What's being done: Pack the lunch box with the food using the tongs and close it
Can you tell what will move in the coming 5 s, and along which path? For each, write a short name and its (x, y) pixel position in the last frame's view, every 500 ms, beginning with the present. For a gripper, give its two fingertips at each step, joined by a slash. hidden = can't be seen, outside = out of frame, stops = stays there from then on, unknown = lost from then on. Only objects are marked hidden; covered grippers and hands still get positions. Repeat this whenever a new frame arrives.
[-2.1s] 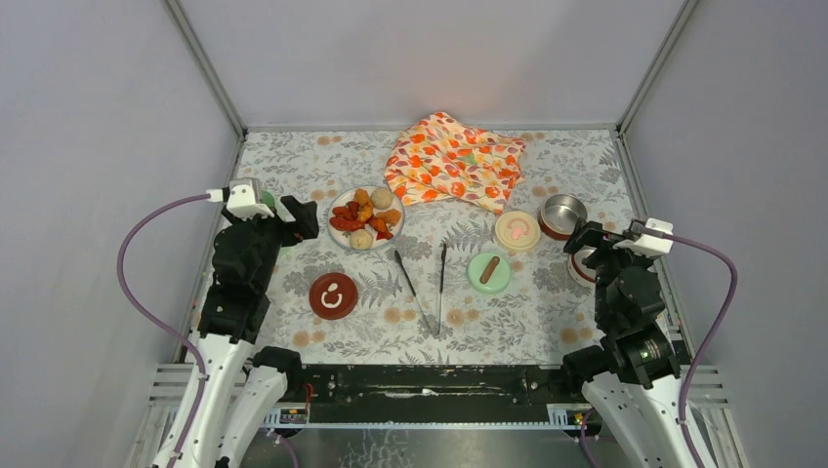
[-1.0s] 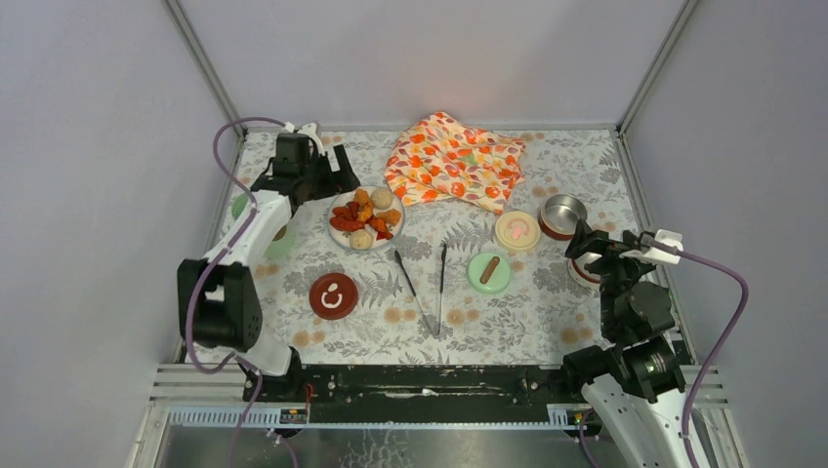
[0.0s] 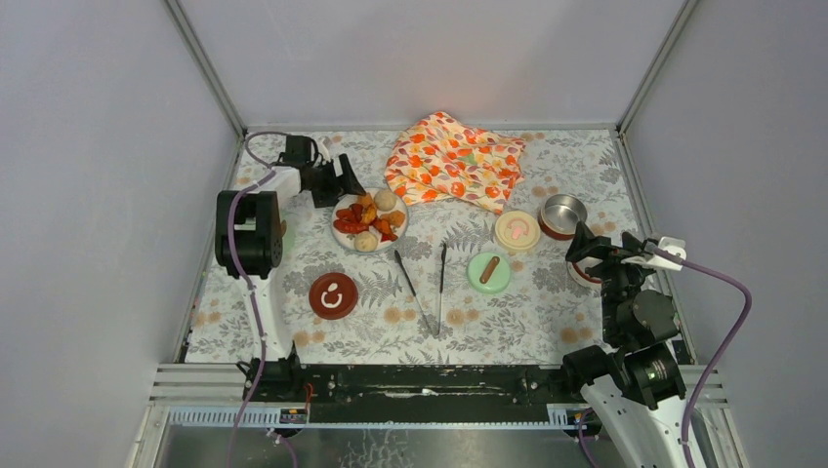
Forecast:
white plate of food: (370, 220) (395, 229) (423, 236) stops
black-tipped metal tongs: (428, 287) (436, 296) (444, 304) (445, 305) (445, 305) (445, 305) (445, 305) (445, 303) (446, 300) (446, 295) (443, 285)
round beige bun: (365, 240) (399, 250) (431, 256) stops
round beige bun: (384, 199) (403, 205) (428, 210) stops
robot's left gripper: (338, 200)/(360, 189) (360, 217)/(379, 204) (388, 223)/(407, 211) (377, 216)/(398, 207) (340, 212)/(366, 202) (325, 232)/(352, 221) (349, 273)/(372, 258) (376, 289)/(398, 275) (392, 293)/(414, 280) (406, 292)/(425, 281) (413, 278)/(425, 271)
robot's right gripper: (581, 221)/(623, 230) (581, 221)/(623, 231) (550, 220)/(590, 223) (504, 241)/(535, 241) (478, 269)/(504, 268) (457, 300)/(480, 296) (455, 308)/(469, 305) (454, 305)/(462, 304) (462, 307)/(463, 307) (460, 292)/(460, 292) (453, 283)/(453, 282)

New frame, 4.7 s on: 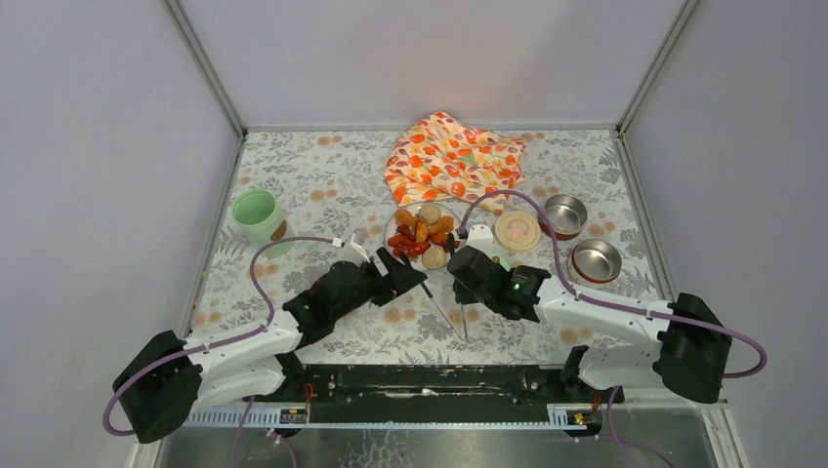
black-tipped metal tongs: (444, 287) (443, 283) (442, 280) (440, 276) (438, 275) (437, 275) (438, 274) (440, 274) (445, 274) (456, 264) (466, 253)
robot's left gripper: (409, 284)/(426, 274) (418, 271)/(424, 267) (418, 269)/(422, 265) (413, 270)/(416, 265) (411, 269)/(414, 262) (413, 270)/(416, 263) (415, 274)/(418, 266) (412, 279)/(418, 258) (415, 286)/(425, 264) (403, 274)/(422, 251) (356, 230)/(394, 224)
robot's right gripper: (456, 285)/(457, 285) (450, 280)/(451, 280) (441, 278)/(450, 276) (424, 273)/(455, 259) (423, 286)/(451, 270) (425, 292)/(449, 277) (426, 292)/(446, 279) (430, 290)/(446, 279) (430, 292)/(446, 281) (436, 281)/(453, 270) (464, 259)/(482, 250)

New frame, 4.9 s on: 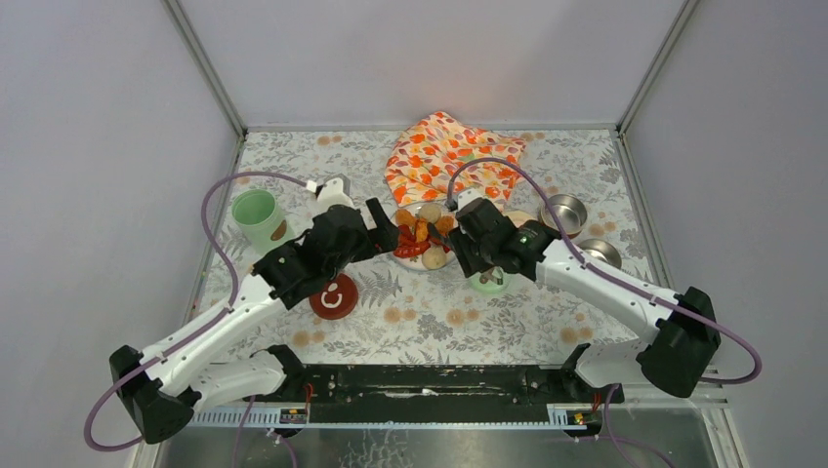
black-tipped metal tongs: (466, 255) (464, 239) (457, 251) (452, 261) (452, 262) (463, 251) (497, 232) (536, 223) (554, 225) (562, 227) (561, 228)
round beige bun: (435, 257) (435, 257) (435, 257) (434, 257) (433, 254) (443, 237) (452, 222) hidden hidden hidden hidden
robot's left gripper: (362, 238)/(397, 229) (334, 202)/(375, 205) (314, 205)/(354, 205) (307, 203)/(347, 202) (305, 202)/(345, 201) (304, 202)/(344, 200) (295, 210)/(336, 207) (301, 217)/(340, 216) stops
robot's right gripper: (464, 263)/(482, 253) (463, 251)/(481, 243) (454, 272)/(471, 261) (452, 275)/(467, 265) (454, 276)/(467, 267) (455, 266)/(467, 258) (496, 239)/(510, 234) (550, 226)/(564, 226) (561, 225)/(574, 226) (557, 230)/(571, 232) (556, 232)/(569, 234)

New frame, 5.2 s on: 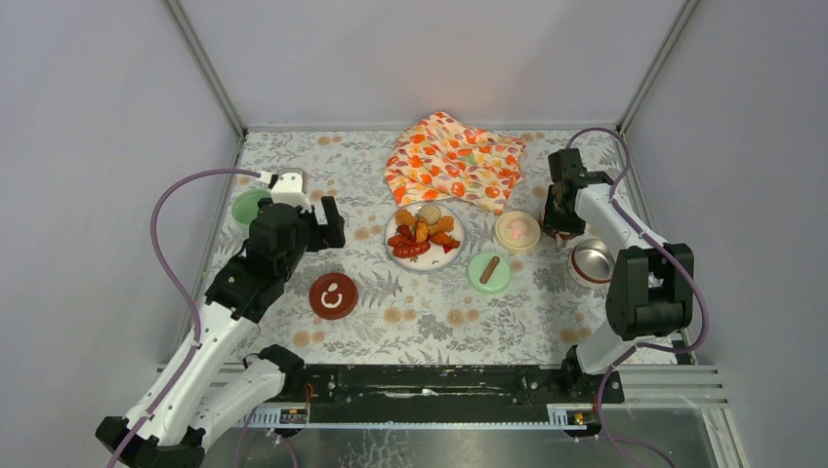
black-tipped metal tongs: (560, 228) (561, 224) (515, 209) (470, 213) (449, 218) (442, 220) (441, 221) (441, 221) (442, 219) (472, 211) (524, 221)
robot's right gripper: (554, 232)/(570, 234) (556, 228)/(576, 231) (514, 215)/(536, 213) (463, 227)/(483, 220) (446, 228)/(463, 220) (443, 233)/(457, 227) (442, 236)/(458, 228) (441, 237)/(457, 229) (446, 232)/(453, 228) (478, 218)/(485, 215) (546, 222)/(554, 221)

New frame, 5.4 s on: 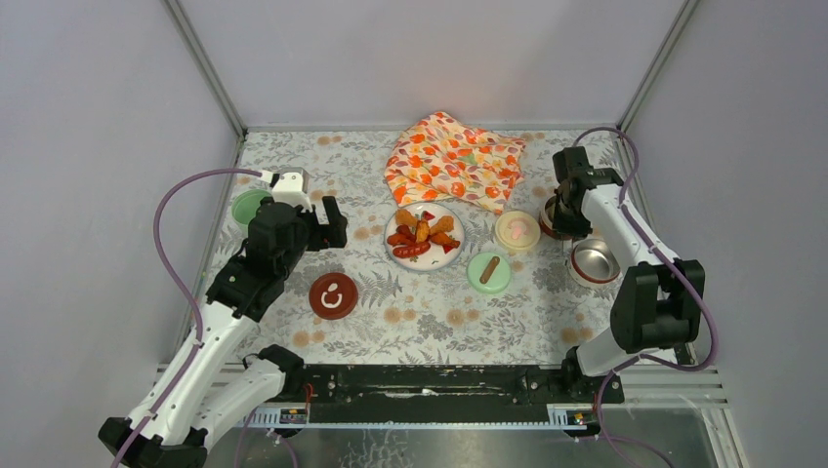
black-tipped metal tongs: (561, 229) (560, 230) (559, 231) (560, 241) (555, 249) (553, 249) (543, 237) (515, 230) (481, 241) (468, 249) (460, 251)
robot's left gripper: (305, 218)/(344, 217) (306, 218)/(345, 218) (307, 218)/(345, 218) (307, 218)/(345, 218) (307, 218)/(345, 218) (307, 218)/(346, 218) (314, 219)/(352, 220) (351, 226)/(382, 223) (412, 236)/(438, 231) (432, 230)/(455, 223) (446, 222)/(451, 219)
robot's right gripper: (563, 238)/(572, 239) (560, 240)/(570, 242) (555, 243)/(576, 247) (560, 227)/(579, 231) (547, 244)/(564, 248) (543, 248)/(549, 249) (546, 241)/(546, 241) (500, 228)/(500, 228) (466, 246)/(466, 246) (453, 253)/(453, 253) (447, 255)/(447, 255)

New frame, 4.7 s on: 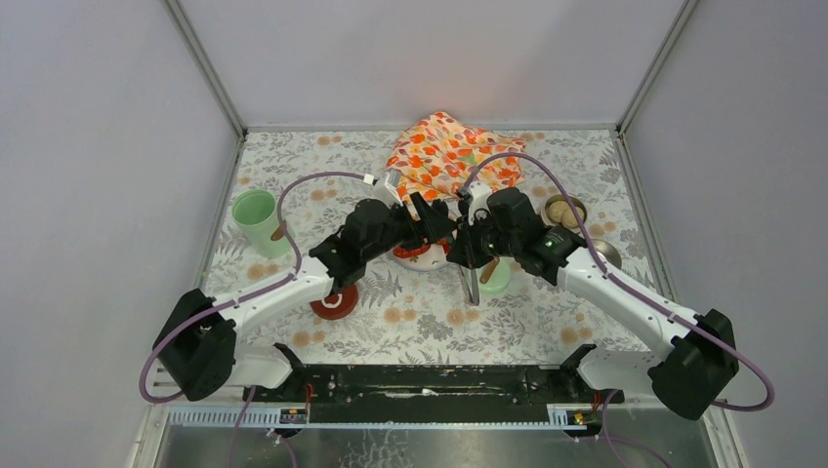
black-tipped metal tongs: (463, 252) (458, 251) (454, 248) (450, 244) (449, 240) (446, 238) (443, 236) (443, 236) (449, 237) (459, 236) (470, 233)
robot's left gripper: (436, 227)/(456, 221) (442, 223)/(448, 220) (424, 231)/(426, 225) (426, 223)/(427, 216) (424, 218)/(424, 211) (422, 218)/(422, 212) (420, 222)/(420, 215) (420, 222)/(419, 215) (419, 236)/(419, 217) (383, 225)/(404, 206) (340, 193)/(380, 191)
robot's right gripper: (449, 256)/(449, 256) (446, 256)/(447, 255) (443, 251)/(467, 237) (443, 260)/(468, 247) (438, 253)/(458, 243) (438, 252)/(452, 244) (437, 253)/(451, 245) (437, 252)/(449, 245) (443, 252)/(452, 247) (460, 253)/(472, 247) (466, 243)/(480, 238)

